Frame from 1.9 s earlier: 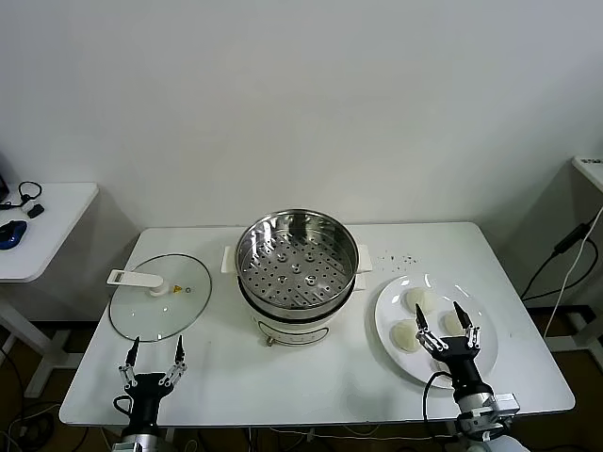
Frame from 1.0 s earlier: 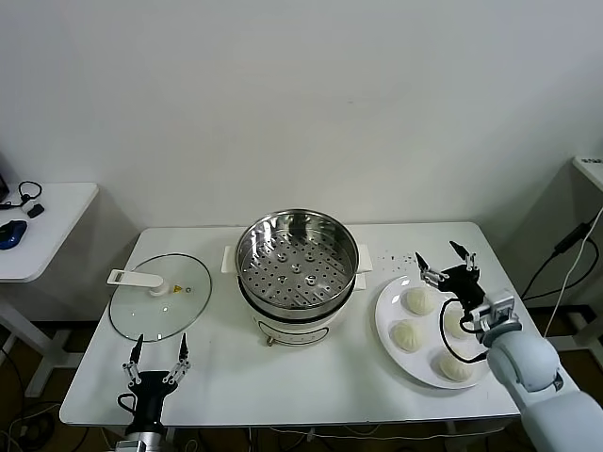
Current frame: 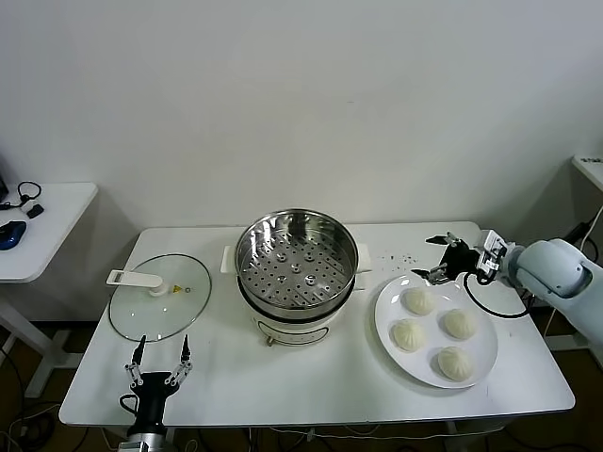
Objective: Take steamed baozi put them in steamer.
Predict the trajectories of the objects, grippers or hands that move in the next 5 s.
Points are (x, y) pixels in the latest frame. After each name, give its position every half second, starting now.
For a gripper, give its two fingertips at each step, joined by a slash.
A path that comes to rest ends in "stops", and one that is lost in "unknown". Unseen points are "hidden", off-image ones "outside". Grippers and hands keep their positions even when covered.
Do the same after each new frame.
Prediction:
white baozi: (419, 300) (419, 300) (419, 300) (419, 300) (419, 300) (419, 300) (419, 300) (419, 300) (419, 300) (418, 296) (407, 279)
right gripper: (411, 270)/(426, 240) (421, 278)/(426, 247) (431, 285)/(426, 255) (441, 293)/(426, 262) (437, 300)/(422, 270) (433, 307)/(418, 279) (431, 310)/(416, 281) (430, 312)/(415, 283) (427, 310)/(415, 285) (427, 306)/(416, 283) (417, 287)/(404, 266)

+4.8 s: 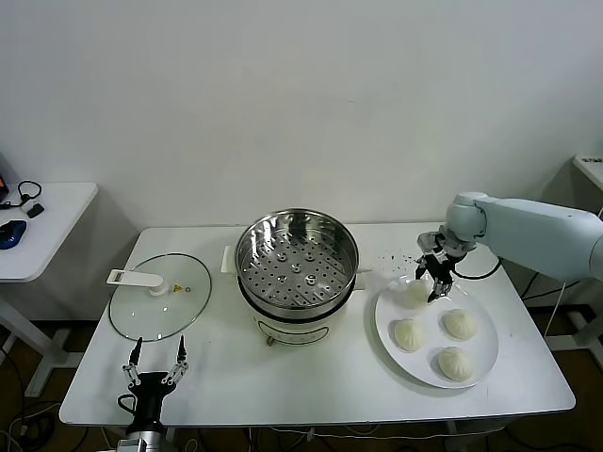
white baozi: (418, 293) (390, 257) (362, 222) (318, 207) (300, 220) (292, 231) (293, 238) (295, 242) stops
right gripper: (428, 302)/(416, 280) (402, 264)/(384, 245) (376, 226)/(352, 210) (333, 208)/(307, 199) (315, 220)/(289, 212) (308, 233)/(281, 224) (309, 239)/(281, 230) (316, 238)/(284, 228) (325, 234)/(287, 223) (357, 246)/(323, 228) (401, 270)/(368, 245)

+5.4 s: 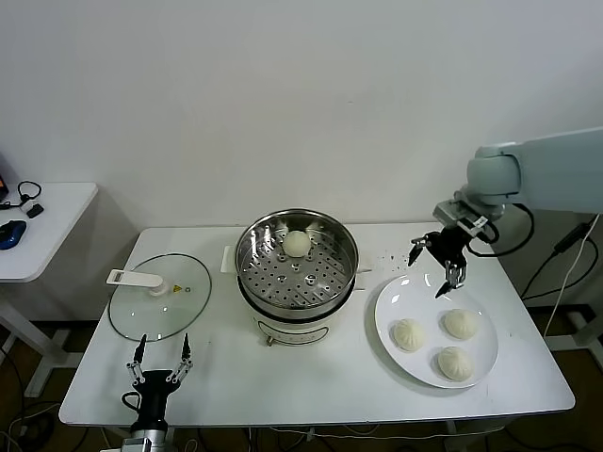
white baozi: (408, 334) (408, 334) (408, 334) (408, 334) (408, 334) (407, 333) (407, 324) (407, 287) (370, 249) (313, 240) (279, 253)
right gripper: (435, 298)/(408, 266) (437, 334)/(416, 299) (429, 344)/(415, 308) (420, 345)/(411, 311) (416, 344)/(410, 315) (413, 343)/(409, 318) (413, 333)/(410, 309) (413, 296)/(409, 272) (376, 258)/(373, 235) (318, 248)/(316, 225) (282, 260)/(281, 238)

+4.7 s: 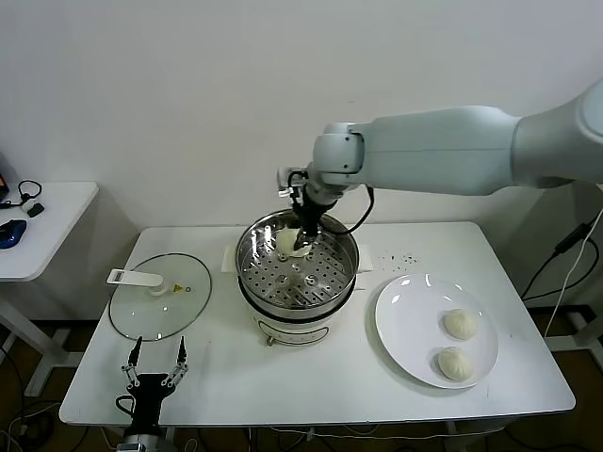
white baozi: (291, 242) (270, 261) (267, 266) stops
right gripper: (295, 250)/(293, 227) (274, 266)/(273, 245) (269, 274)/(268, 248) (292, 267)/(288, 237) (326, 263)/(317, 230) (394, 279)/(377, 245) (436, 326)/(417, 290) (450, 355)/(431, 317) (462, 372)/(442, 334) (468, 378)/(448, 341) (468, 379)/(449, 343)

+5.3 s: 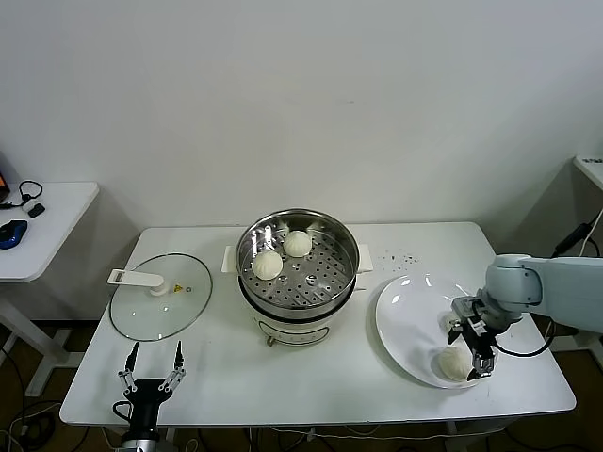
white baozi: (455, 363) (455, 363) (449, 357) (413, 327) (376, 298) (339, 268) (318, 279) (298, 289) (295, 291) stops
right gripper: (467, 380)/(449, 344) (462, 379)/(448, 347) (457, 373)/(443, 343) (423, 339)/(403, 316) (390, 304)/(364, 289) (356, 270)/(324, 263) (335, 279)/(304, 273) (314, 287)/(285, 283) (312, 290)/(280, 287) (322, 280)/(286, 275) (372, 270)/(336, 257)

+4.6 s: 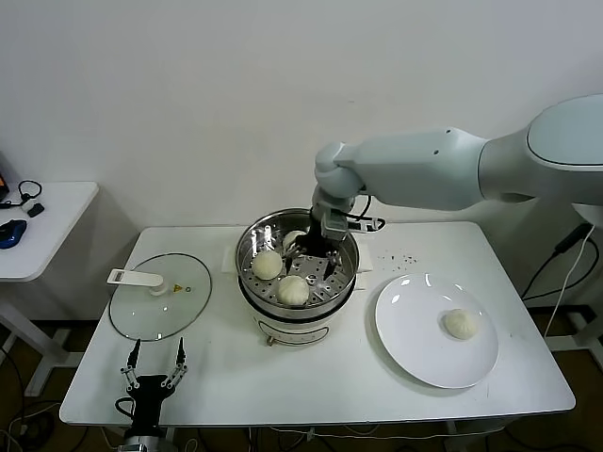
white baozi: (460, 323) (460, 323) (460, 323) (460, 323) (460, 323) (460, 323) (458, 322) (450, 302) (440, 278) (399, 241) (349, 232)
right gripper: (325, 278)/(287, 272) (384, 268)/(348, 253) (441, 280)/(411, 256) (474, 310)/(451, 279) (478, 331)/(461, 299) (471, 337)/(455, 306) (465, 334)/(454, 308) (457, 313)/(447, 288) (449, 289)/(437, 264) (407, 253)/(396, 227) (357, 243)/(347, 218)

